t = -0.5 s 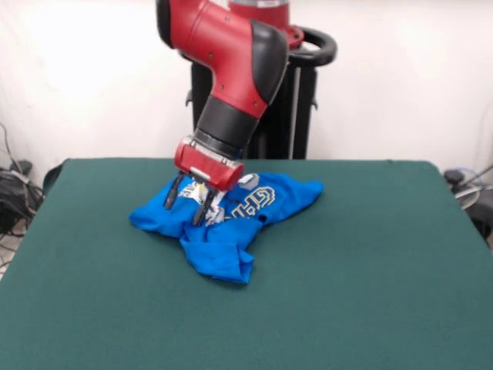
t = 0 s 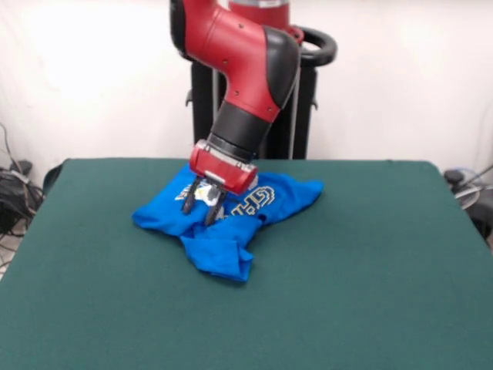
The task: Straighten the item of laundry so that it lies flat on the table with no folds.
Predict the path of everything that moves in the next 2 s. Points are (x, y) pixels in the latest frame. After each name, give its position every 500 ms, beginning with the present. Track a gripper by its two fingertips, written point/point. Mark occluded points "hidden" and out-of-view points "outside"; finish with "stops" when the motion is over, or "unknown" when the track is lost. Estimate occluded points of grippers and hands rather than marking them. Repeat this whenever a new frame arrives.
gripper: (208, 222)/(192, 214) (192, 214)/(192, 214) (197, 208)/(197, 208) (196, 217)/(196, 217) (196, 227)/(196, 227)

